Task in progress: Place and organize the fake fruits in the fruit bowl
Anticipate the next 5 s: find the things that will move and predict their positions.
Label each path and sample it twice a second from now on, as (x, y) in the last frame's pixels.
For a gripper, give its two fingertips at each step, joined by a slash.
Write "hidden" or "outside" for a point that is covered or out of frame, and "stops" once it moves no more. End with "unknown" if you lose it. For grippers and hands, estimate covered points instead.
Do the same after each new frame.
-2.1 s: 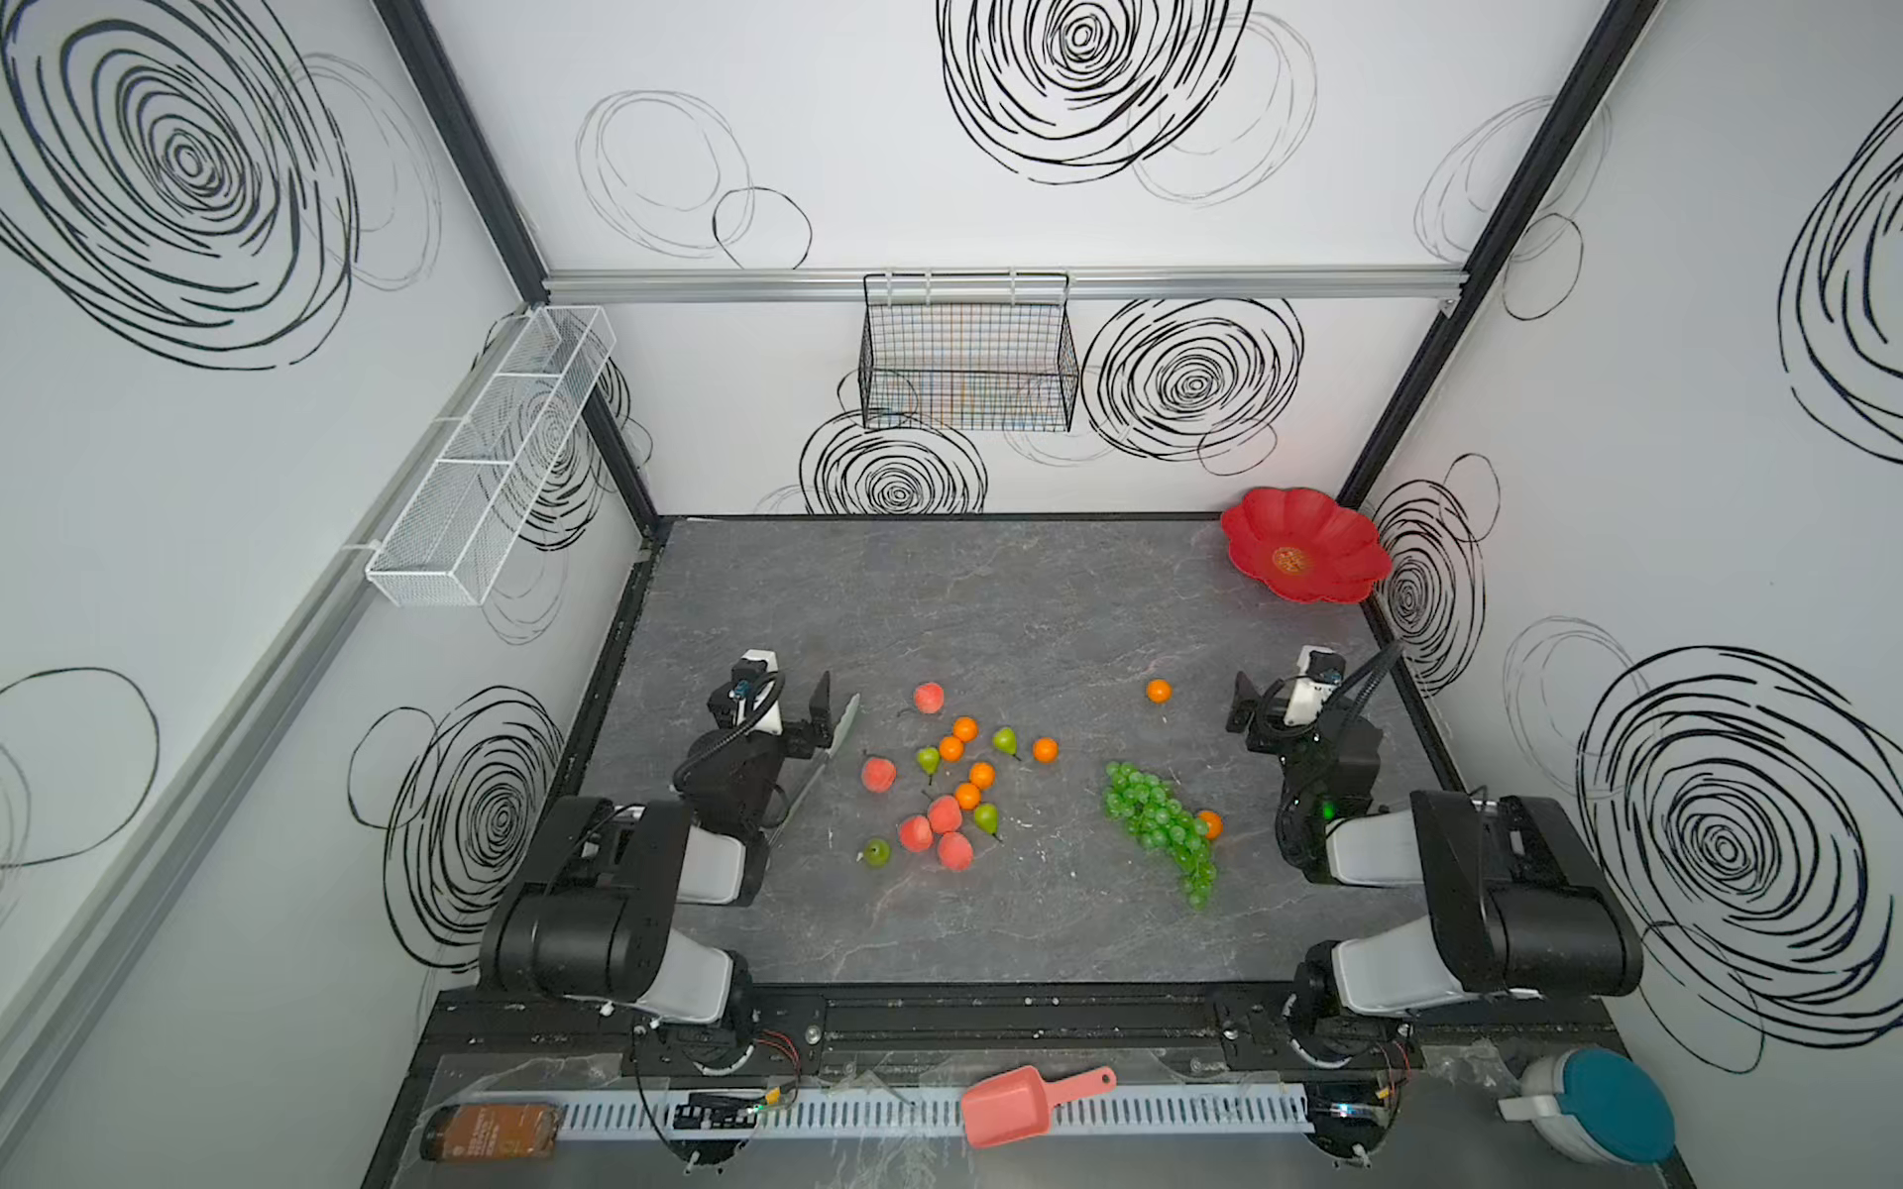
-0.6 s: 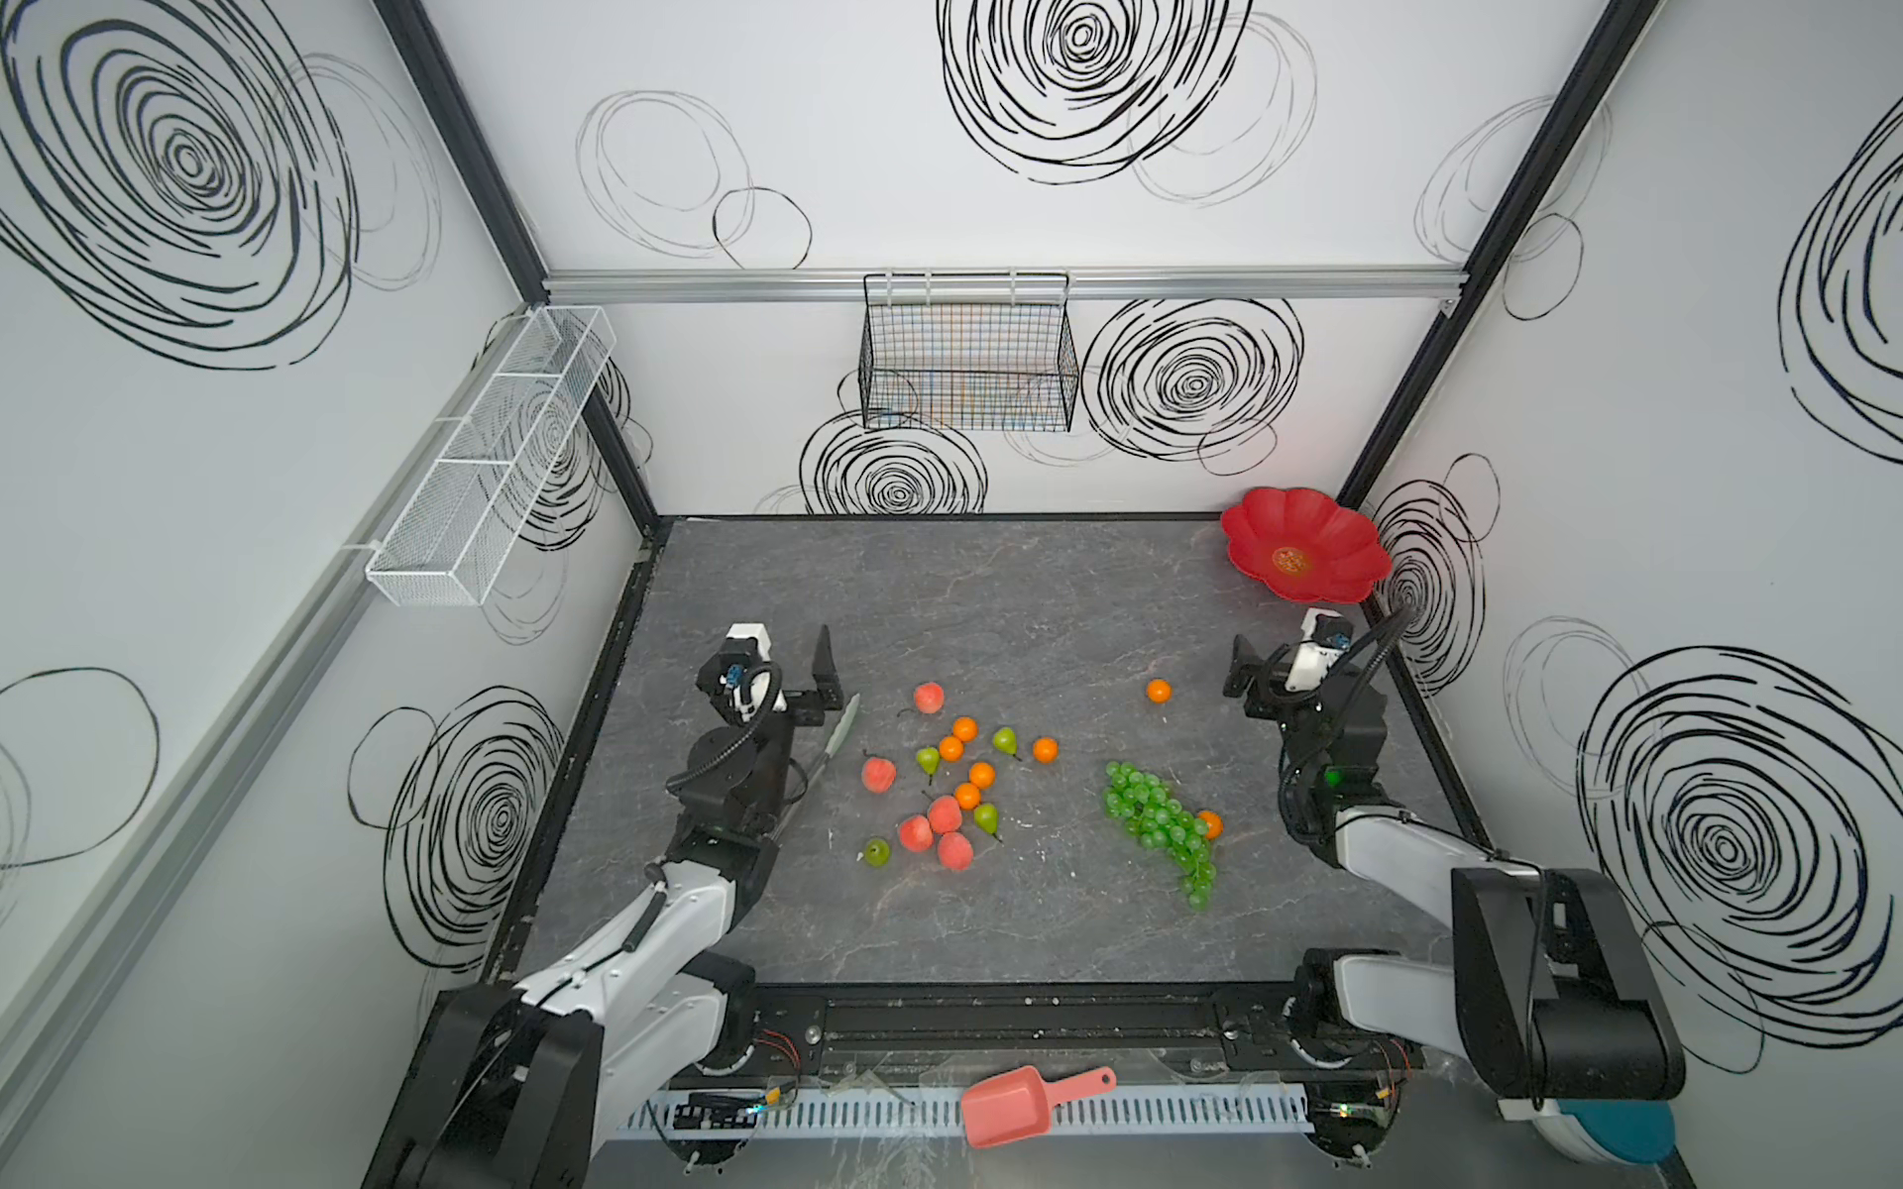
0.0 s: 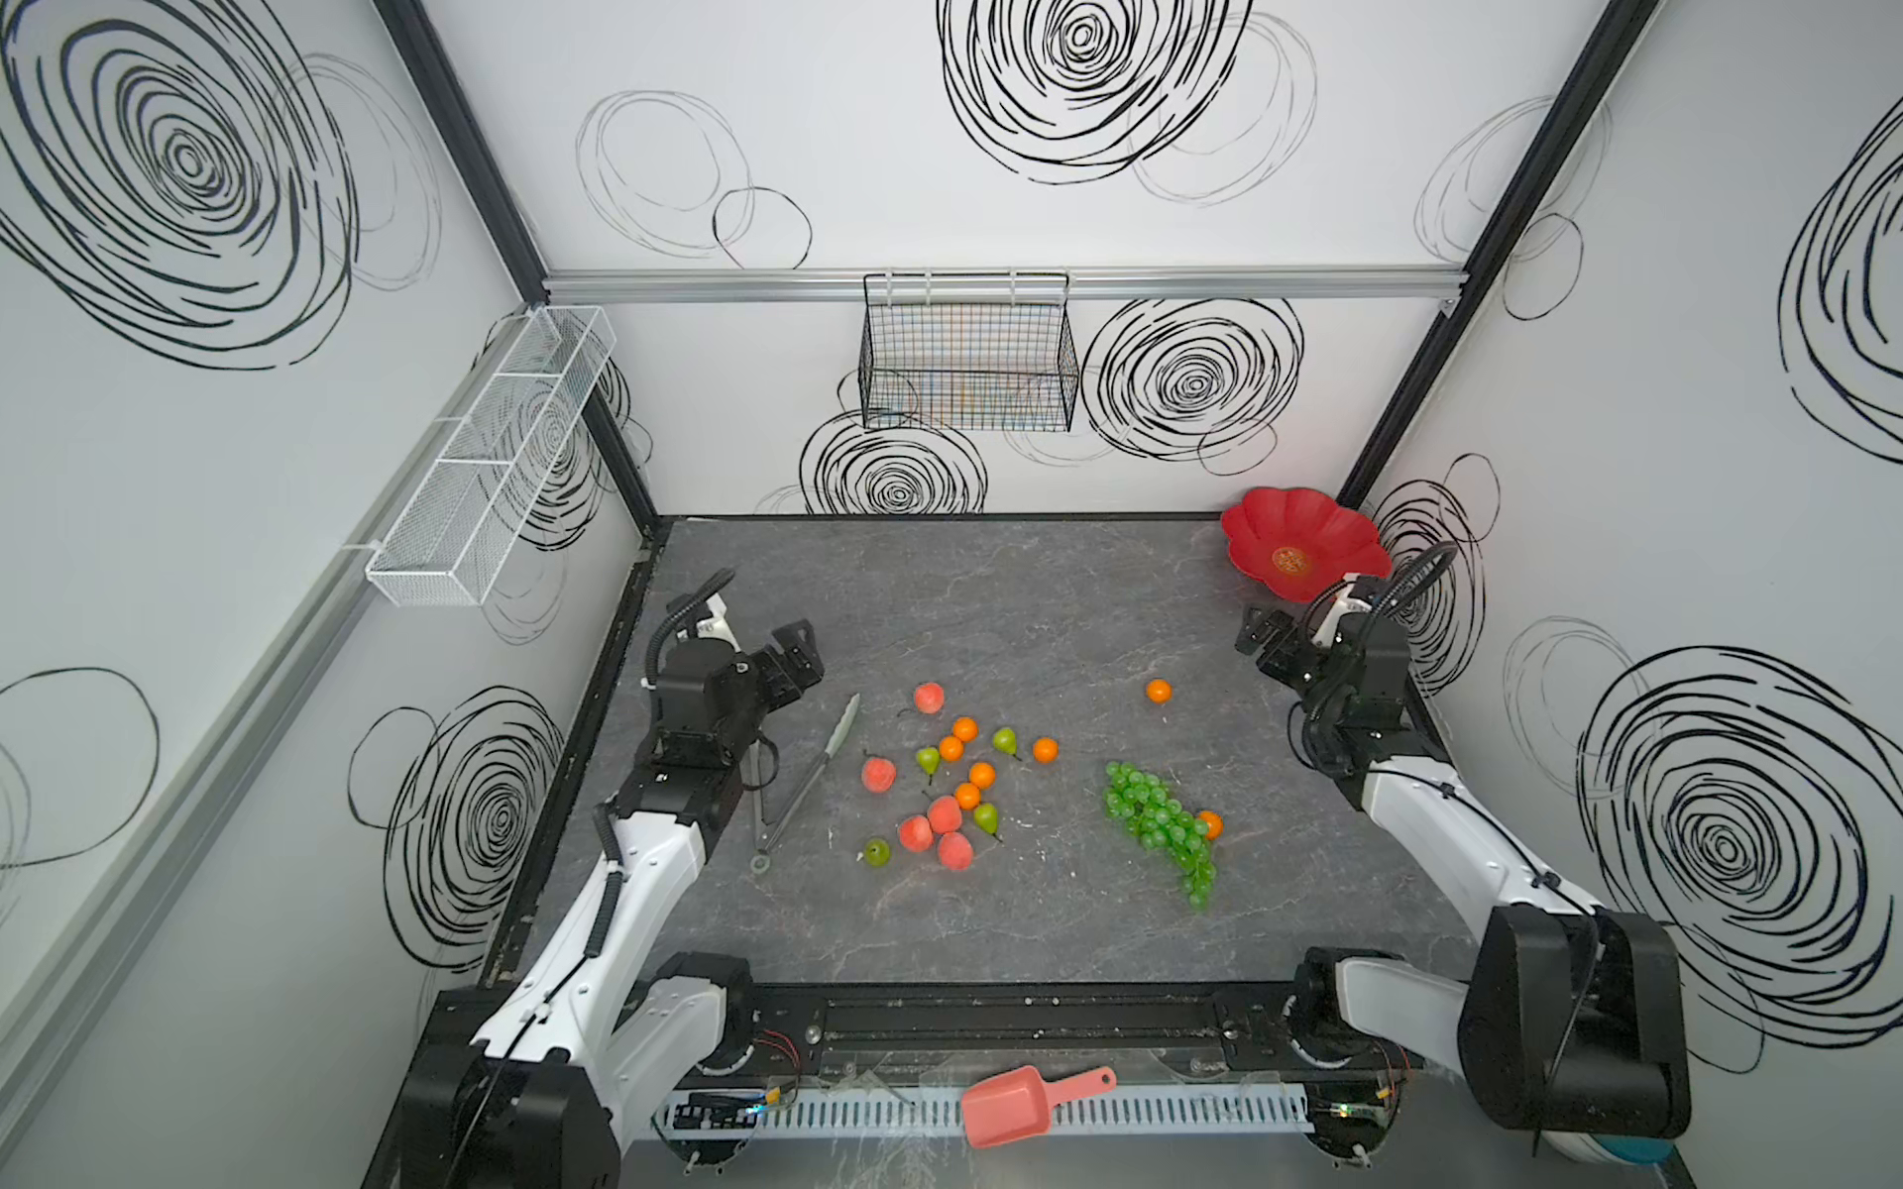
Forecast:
red flower-shaped bowl: (1305, 544) (1305, 545) (1300, 547) (1291, 547) (1294, 545) (1298, 544) (1306, 546) (1324, 569) (1307, 574) (1279, 572) (1280, 577)
left gripper: (779, 633)/(809, 621) (931, 623)/(960, 619) (994, 605)/(1020, 611) (996, 598)/(1023, 604) (996, 601)/(1025, 607) (996, 604)/(1026, 610) (999, 606)/(1028, 612) (986, 602)/(1014, 608) (943, 606)/(971, 611) (905, 620)/(932, 623) (974, 634)/(999, 643)
right gripper: (1246, 609)/(1240, 639) (1258, 542)/(1250, 565) (1242, 536)/(1240, 556) (1227, 539)/(1226, 560) (1219, 542)/(1216, 564) (1213, 544)/(1207, 568) (1213, 546)/(1207, 570) (1218, 549)/(1212, 573) (1171, 565)/(1163, 589) (1112, 583)/(1100, 606) (1157, 575)/(1149, 599)

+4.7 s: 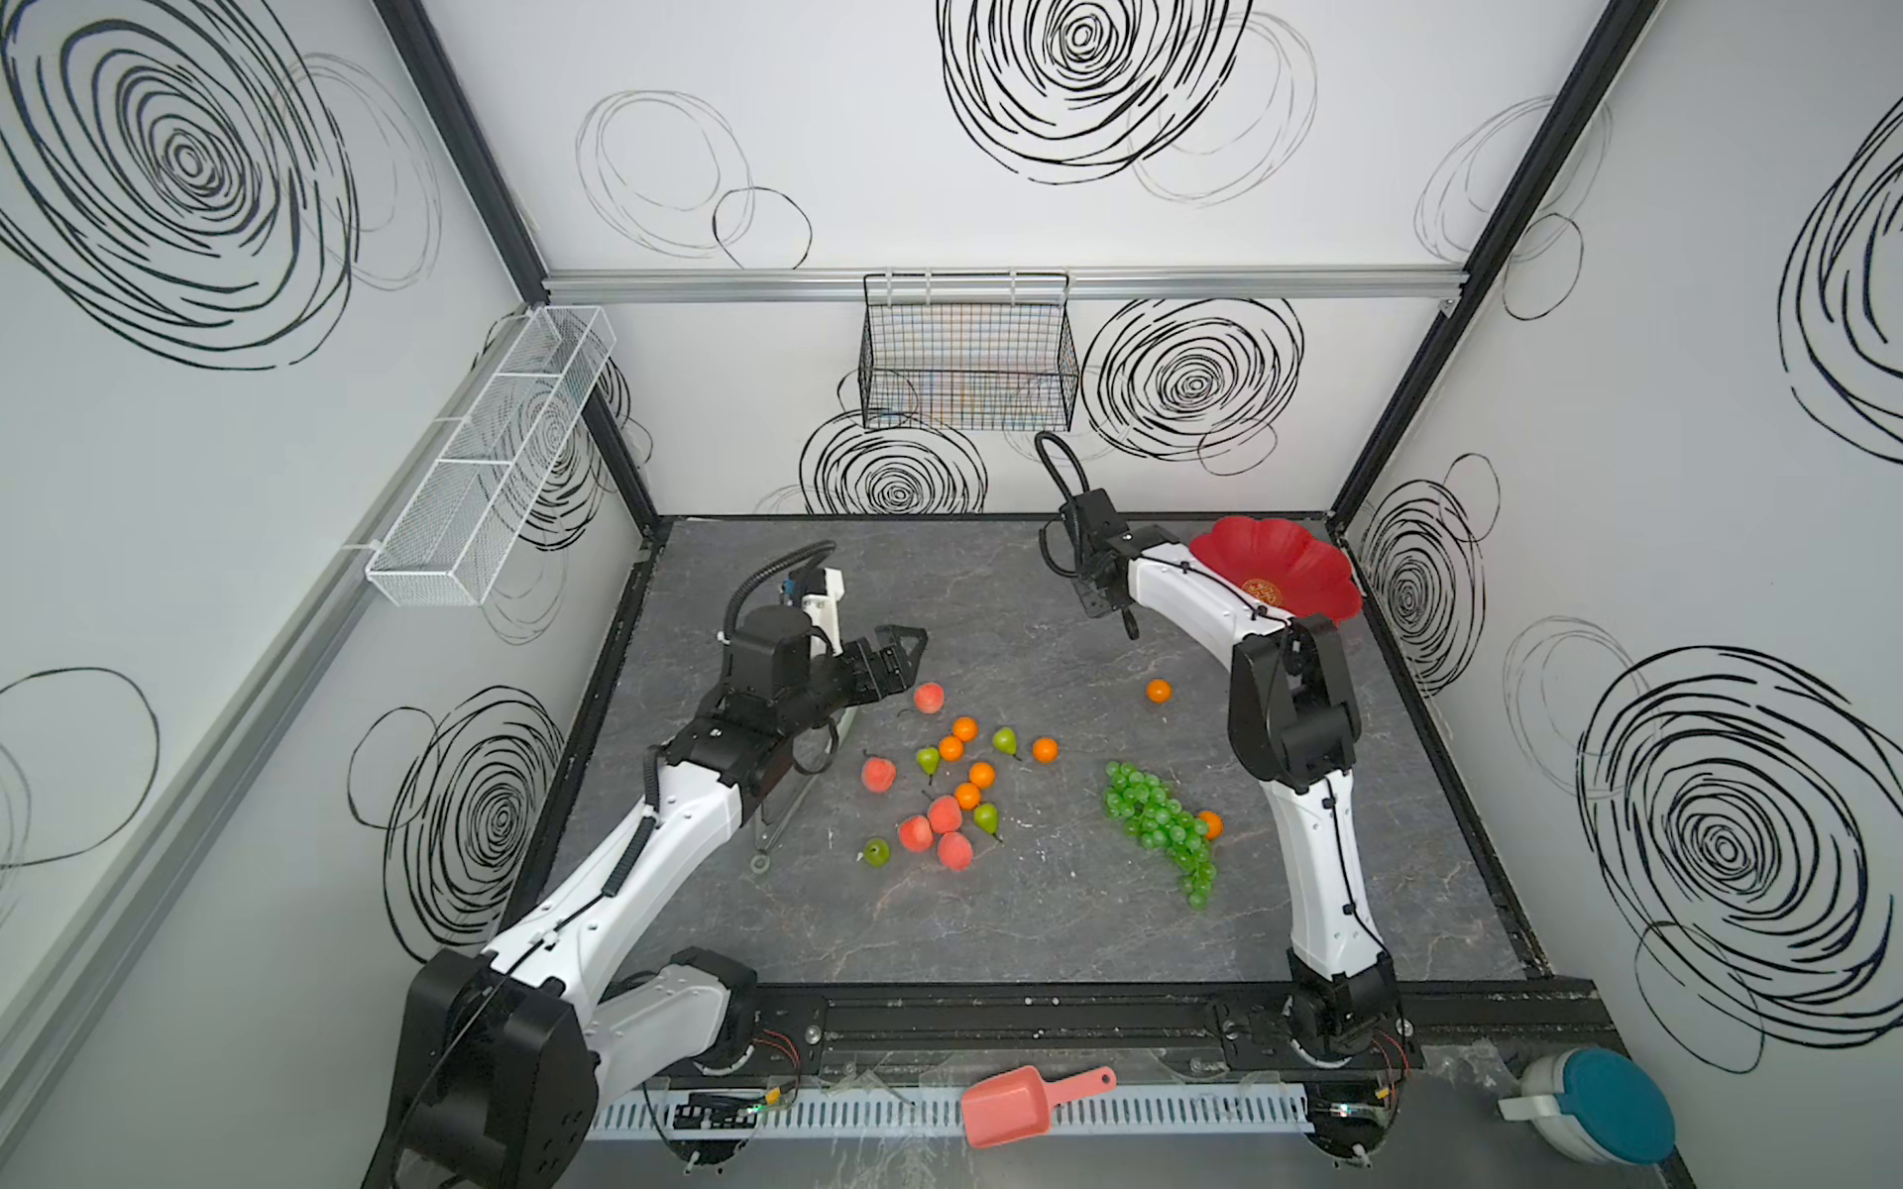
red flower-shaped bowl: (1273, 574) (1285, 580) (1283, 580) (1281, 580) (1281, 580) (1267, 586) (1175, 586) (1073, 612) (1062, 622) (1053, 631) (1047, 639)
left gripper: (901, 627)/(928, 630) (1023, 639)/(1047, 651) (1023, 637)/(1048, 648) (1021, 636)/(1048, 645) (1011, 636)/(1038, 645) (966, 627)/(993, 633) (871, 624)/(898, 624) (806, 651)/(833, 654) (802, 670)/(831, 673) (839, 692)/(867, 695) (942, 724)/(965, 728)
right gripper: (1100, 586)/(1088, 609) (1195, 568)/(1189, 592) (1187, 571)/(1179, 595) (1180, 574)/(1171, 598) (1178, 577)/(1169, 600) (1166, 583)/(1157, 606) (1082, 606)/(1070, 630) (996, 657)/(984, 681) (985, 664)/(973, 688) (1005, 665)/(997, 691) (1079, 668)/(1080, 699)

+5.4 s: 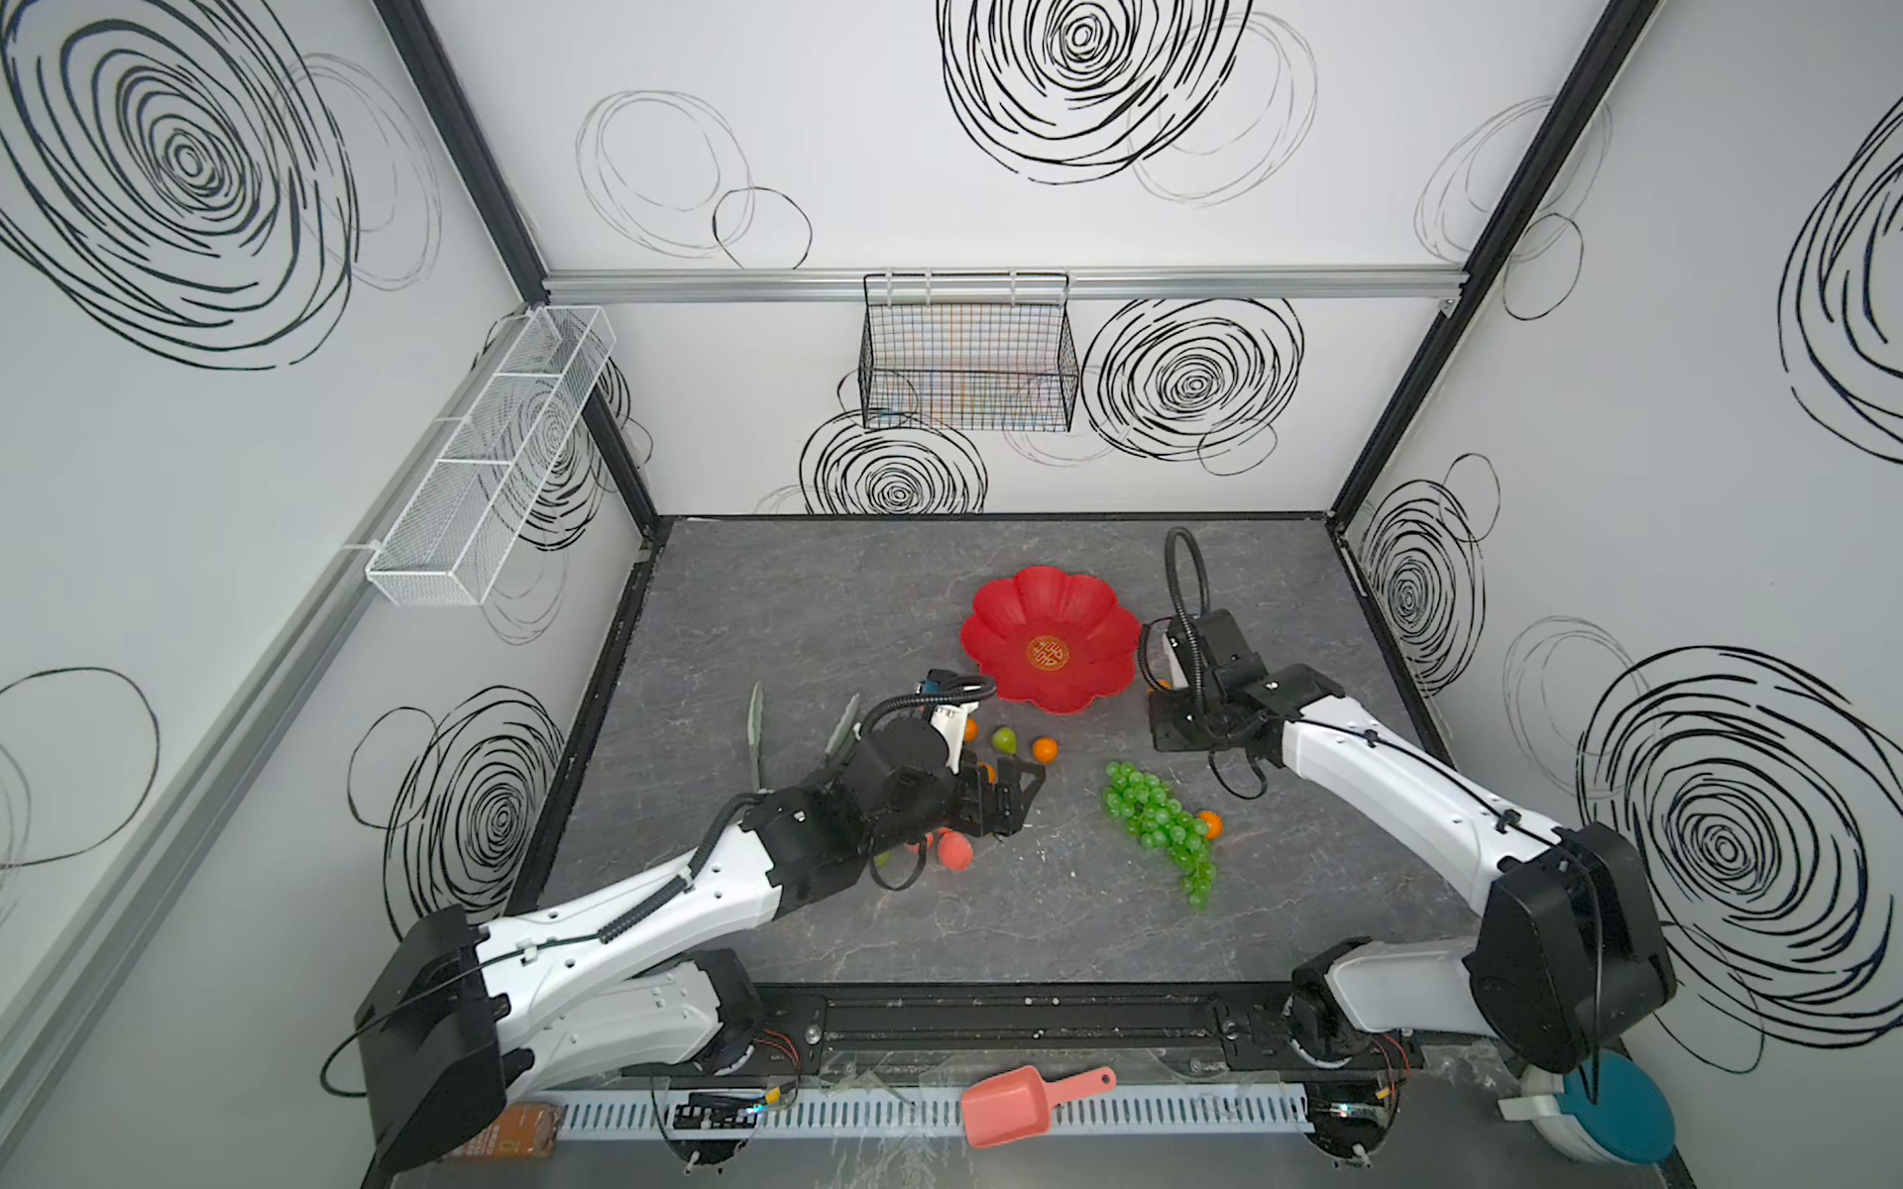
green grape bunch: (1160, 823) (1160, 823) (1160, 822) (1160, 820) (1160, 818) (1160, 804) (1153, 795) (1141, 788) (1127, 780) stops
small orange: (1207, 823) hidden hidden hidden hidden hidden hidden (1177, 715) (1143, 706) (1131, 702) (1126, 696)
left gripper: (1026, 764)/(1047, 773) (1038, 776)/(1061, 783) (1049, 790)/(1073, 797) (1060, 805)/(1084, 814) (1071, 819)/(1094, 831) (1065, 806)/(1088, 816) (1041, 786)/(1063, 793) (1010, 767)/(1032, 774) (988, 765)/(1012, 773) (1000, 784)/(1024, 790) (1012, 783)/(1035, 788)
right gripper: (1154, 710)/(1157, 743) (1148, 787)/(1153, 818) (1151, 826)/(1155, 855) (1163, 832)/(1164, 860) (1174, 837)/(1172, 864) (1188, 810)/(1183, 837) (1186, 781)/(1180, 806) (1171, 756)/(1166, 780) (1160, 743)/(1155, 768) (1167, 755)/(1164, 781) (1154, 771)/(1151, 798)

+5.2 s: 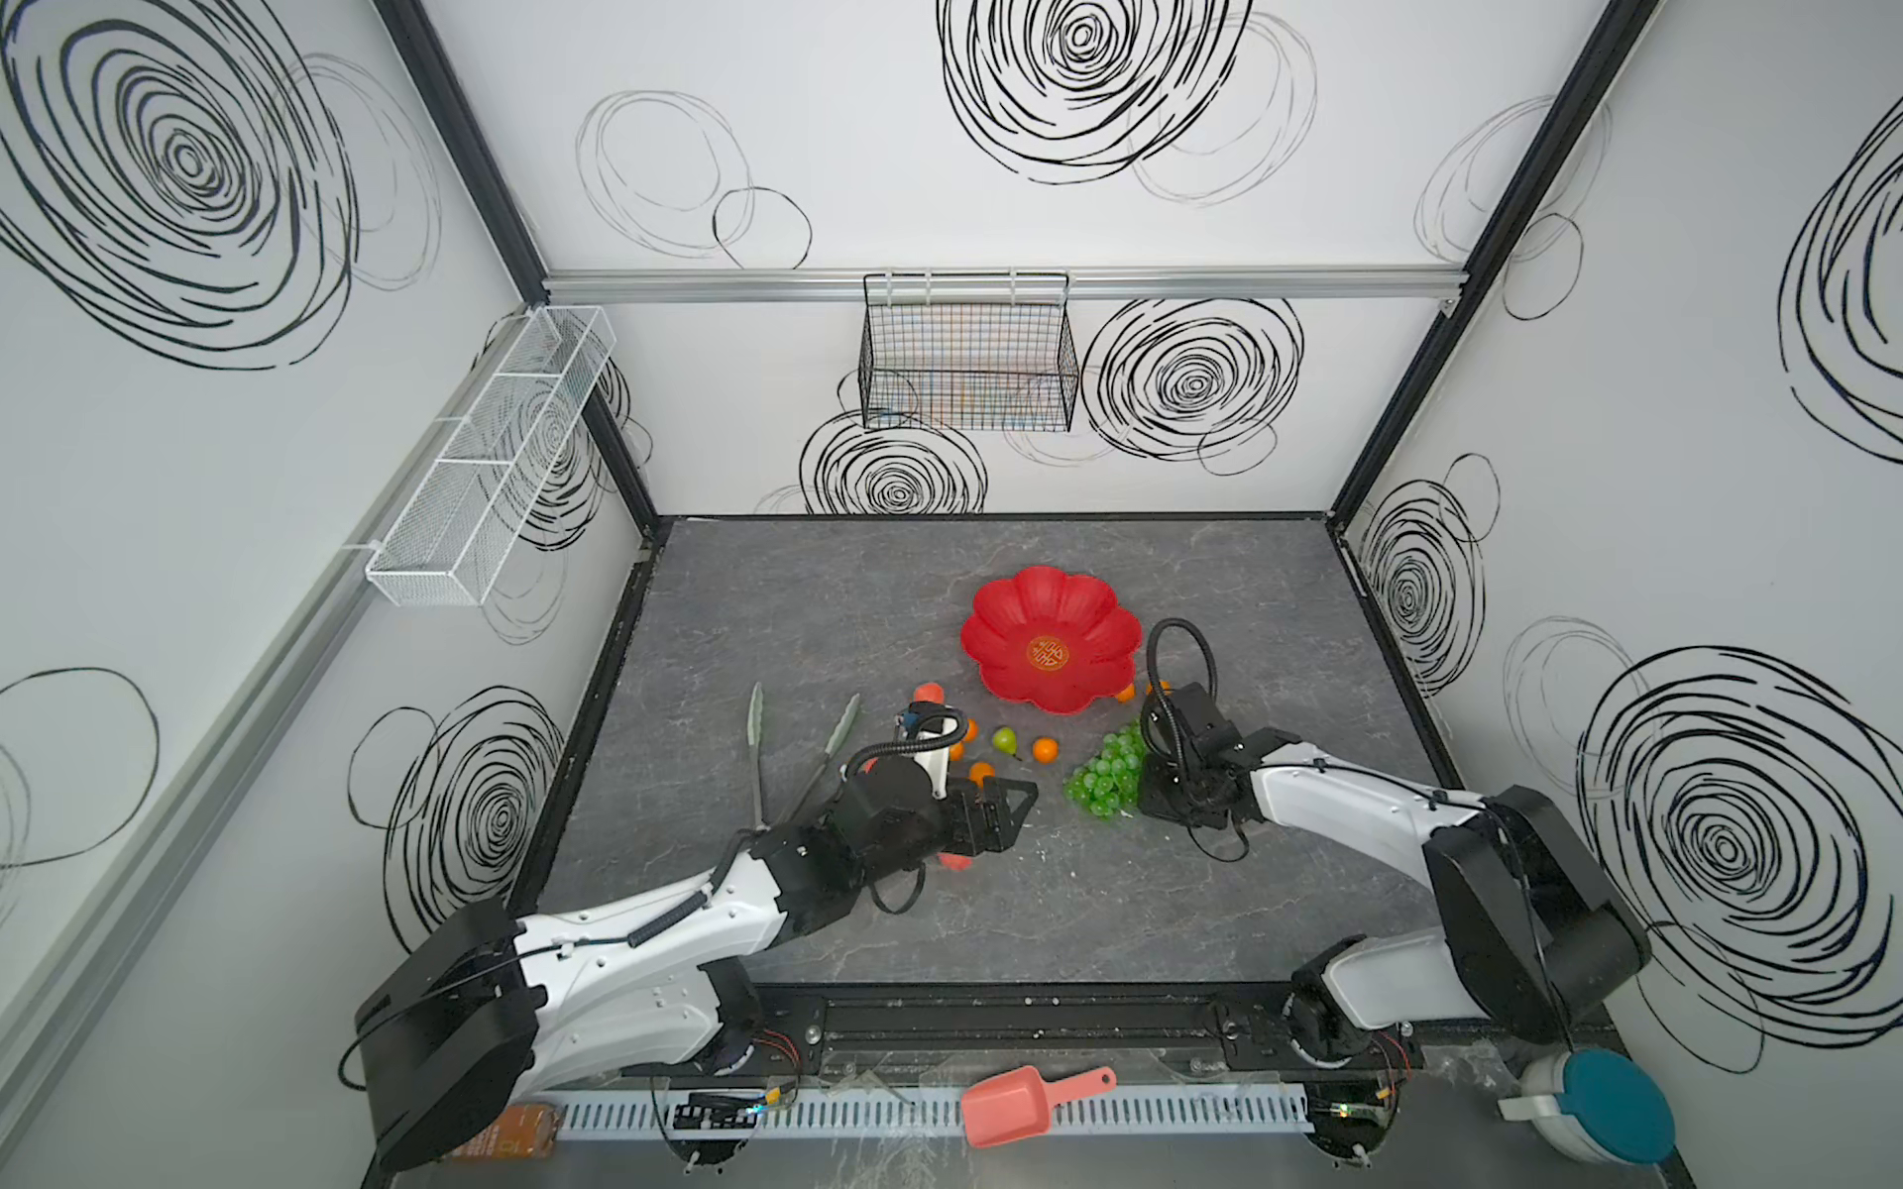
left gripper: (1017, 782)/(1041, 788) (987, 779)/(1011, 782) (948, 761)/(972, 761) (924, 769)/(947, 772) (944, 786)/(968, 789) (950, 779)/(974, 782) (946, 773)/(969, 776) (937, 773)/(961, 776) (939, 773)/(963, 776) (947, 773)/(970, 778) (980, 763)/(1003, 767)
right gripper: (1148, 779)/(1145, 806) (1133, 752)/(1130, 779) (1073, 761)/(1076, 791) (1016, 785)/(1028, 814) (1049, 784)/(1059, 814) (1048, 781)/(1060, 811) (1048, 780)/(1063, 810) (1059, 775)/(1073, 802) (1059, 773)/(1073, 800) (1059, 773)/(1073, 800) (1085, 730)/(1095, 759)

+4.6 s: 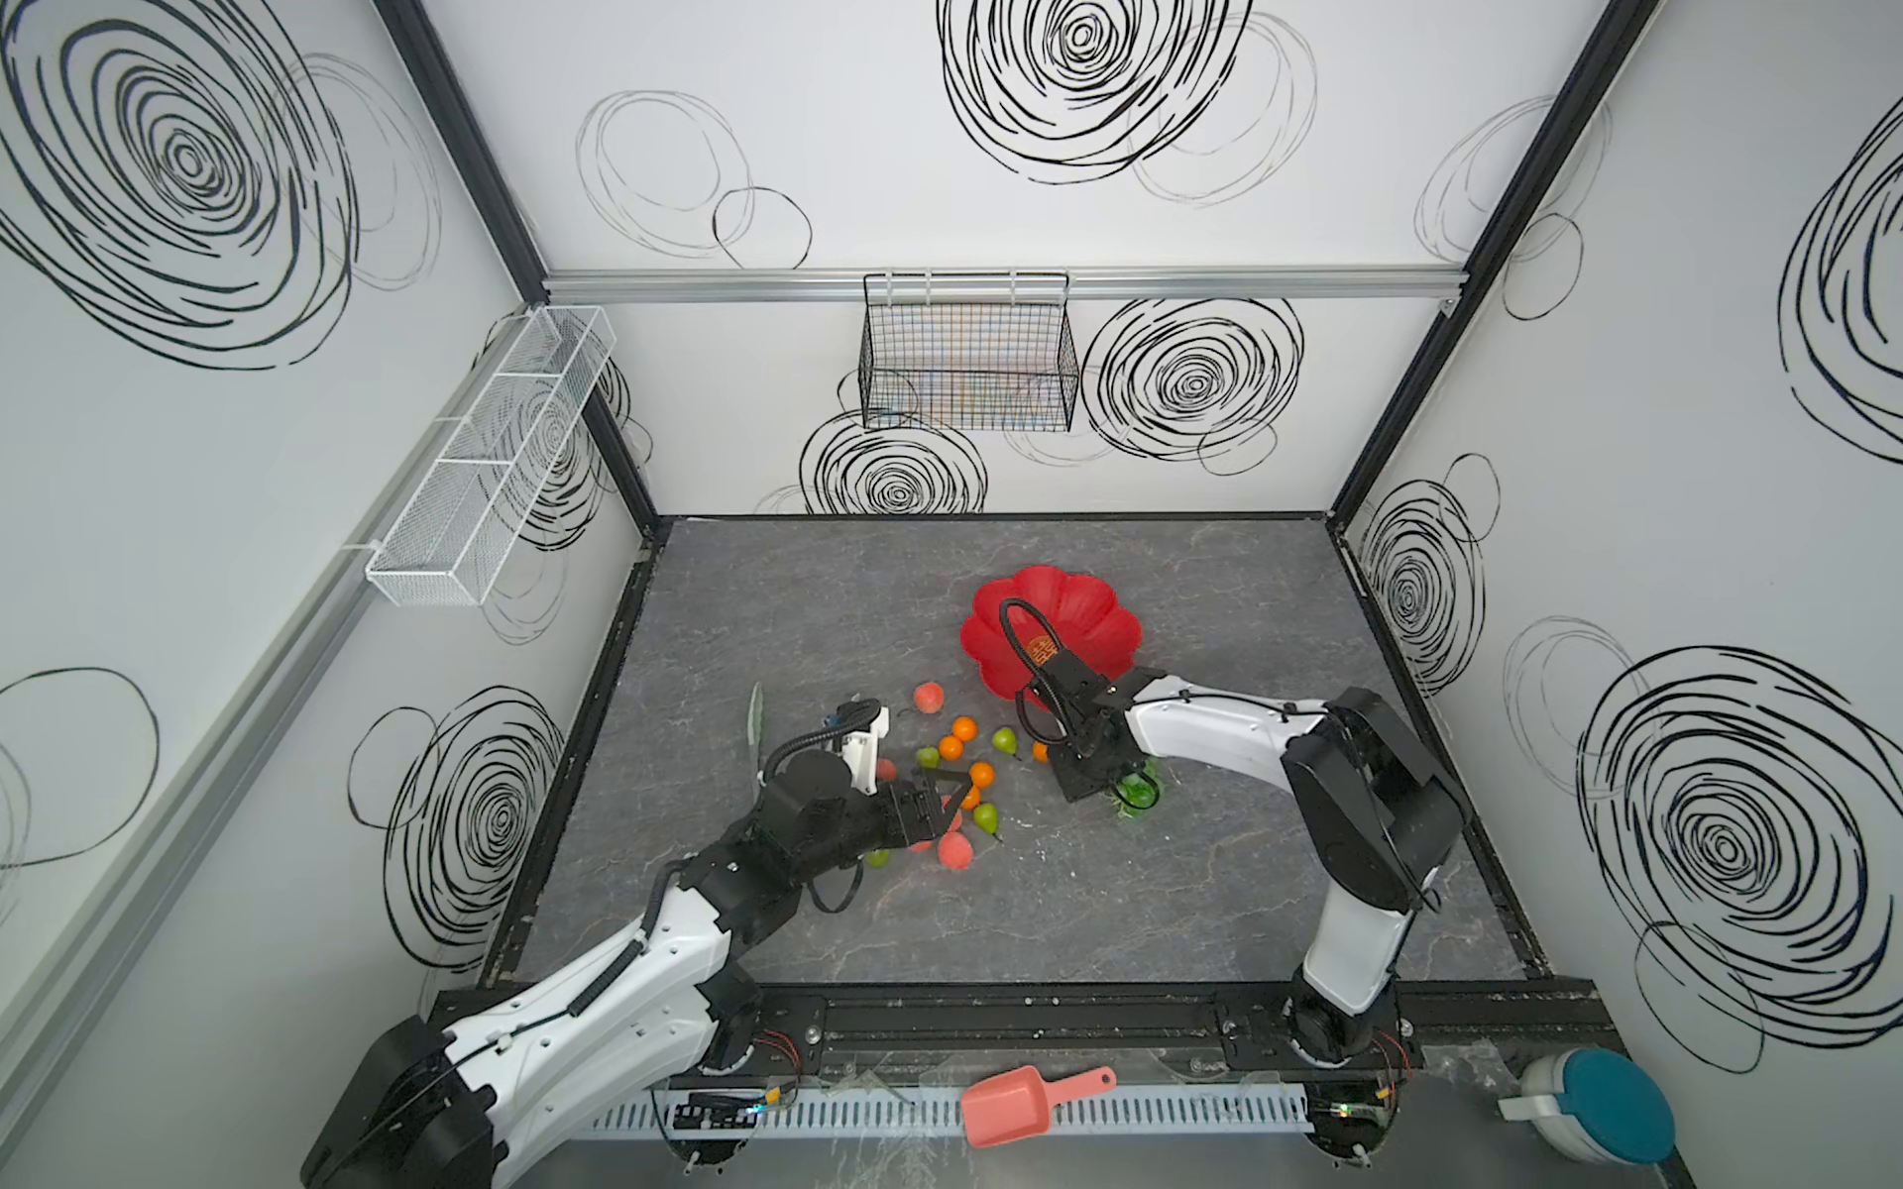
green grape bunch: (1124, 770) (1124, 767) (1124, 768) (1124, 770) (1124, 770) (1124, 770) (1124, 770) (1115, 740) (1130, 696) (1121, 621) (1074, 626)
left gripper: (948, 773)/(972, 779) (987, 761)/(1011, 764) (974, 762)/(998, 765) (960, 764)/(984, 767) (960, 767)/(984, 770) (960, 767)/(984, 770) (960, 767)/(984, 770) (993, 737)/(1020, 743) (1017, 693)/(1044, 696) (999, 645)/(1026, 645) (977, 615)/(1004, 618)
right gripper: (1059, 773)/(1073, 800) (1091, 719)/(1100, 749) (1075, 743)/(1087, 771) (1059, 767)/(1073, 794) (1061, 770)/(1076, 797) (1065, 773)/(1079, 800) (1065, 773)/(1079, 797) (1103, 716)/(1112, 734) (1130, 666)/(1139, 681) (1130, 589)/(1139, 603) (1085, 589)/(1094, 601)

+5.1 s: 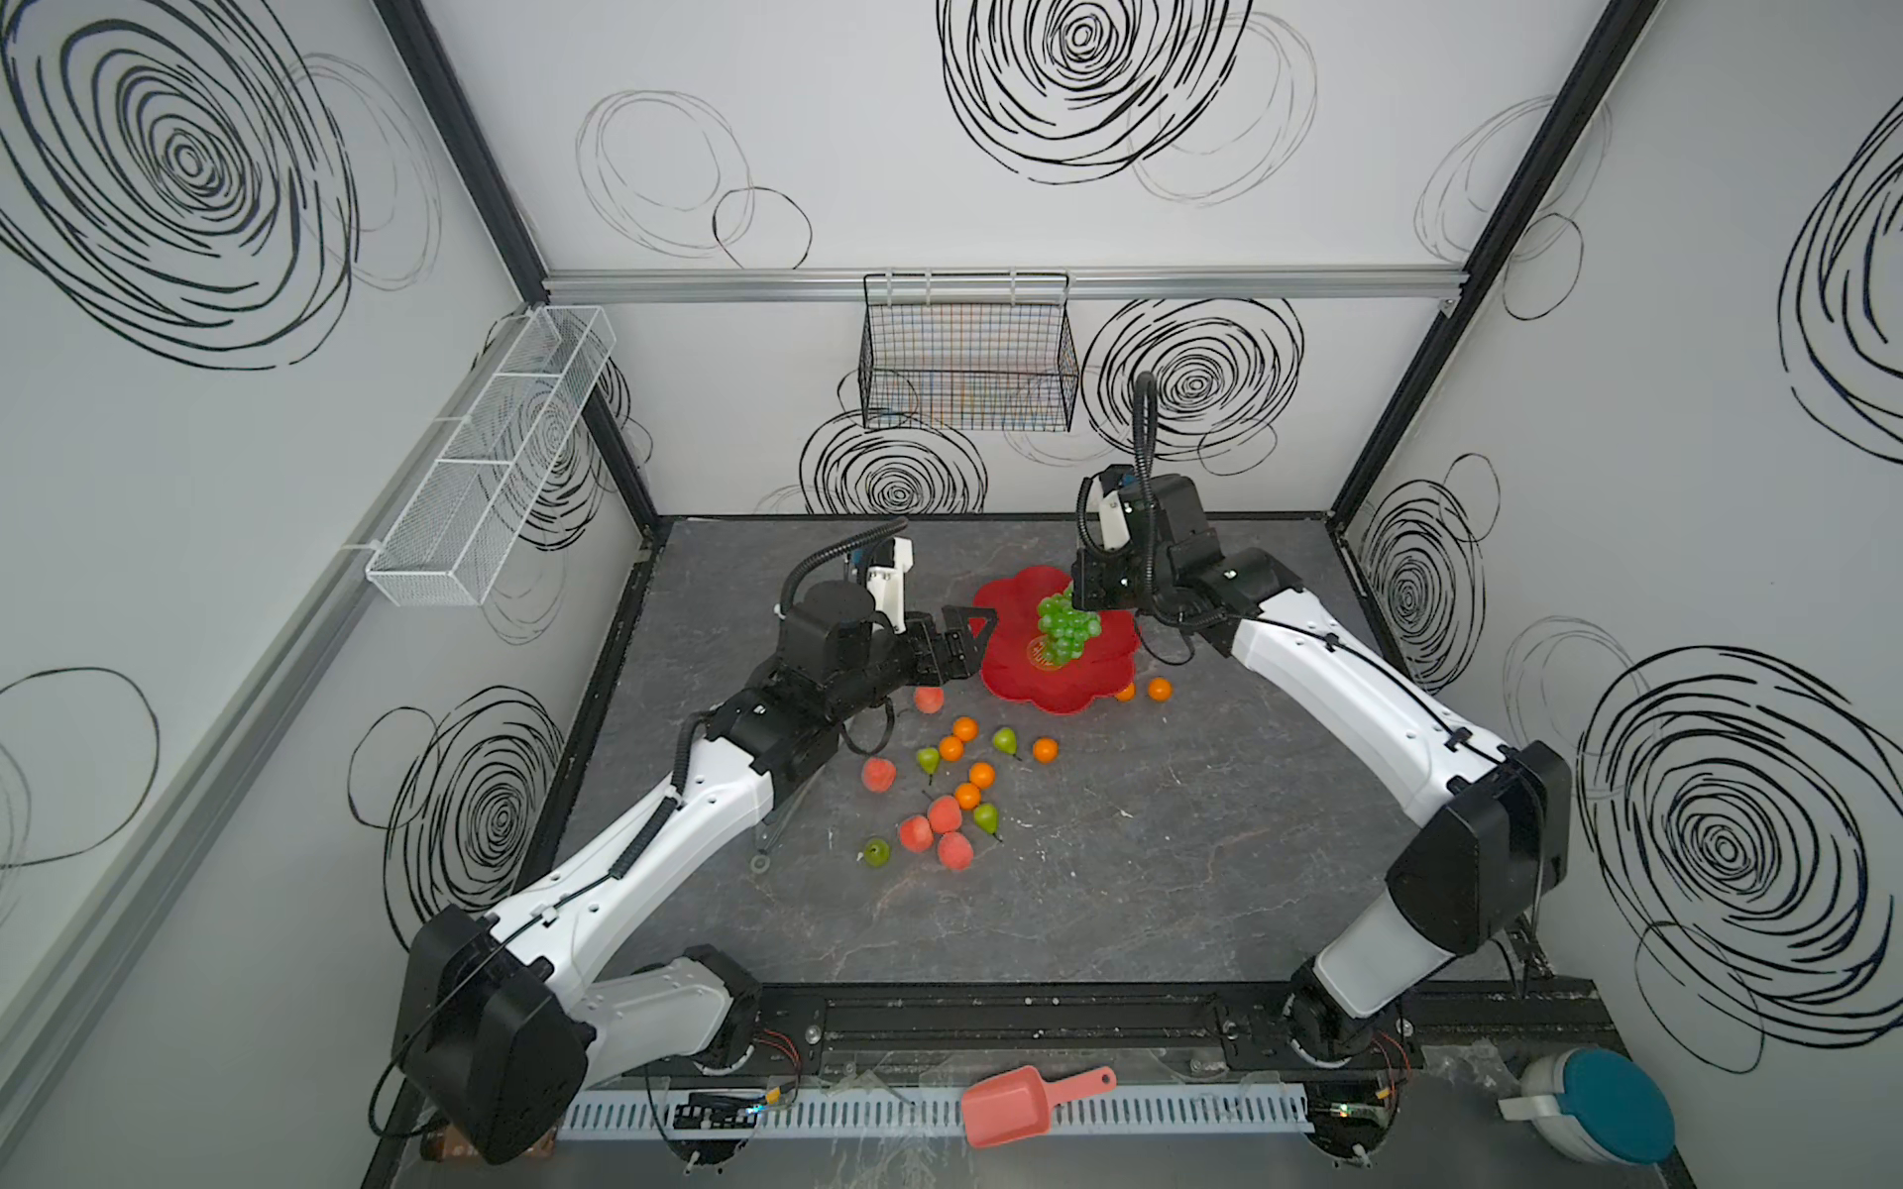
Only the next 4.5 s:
left gripper: (972, 609)/(999, 612) (975, 636)/(1001, 641) (997, 659)/(1024, 665) (1001, 667)/(1028, 675) (985, 674)/(1012, 680) (966, 702)/(992, 705) (997, 753)/(1022, 757) (1051, 776)/(1075, 783) (1065, 756)/(1088, 763) (1063, 739)/(1088, 745)
right gripper: (1076, 589)/(1085, 600) (1061, 604)/(1070, 616) (1097, 594)/(1106, 606) (1109, 594)/(1118, 607) (1111, 596)/(1118, 616) (1128, 604)/(1129, 629) (1169, 646)/(1167, 672) (1191, 682)/(1191, 706) (1166, 677)/(1164, 701) (1155, 669)/(1155, 691)

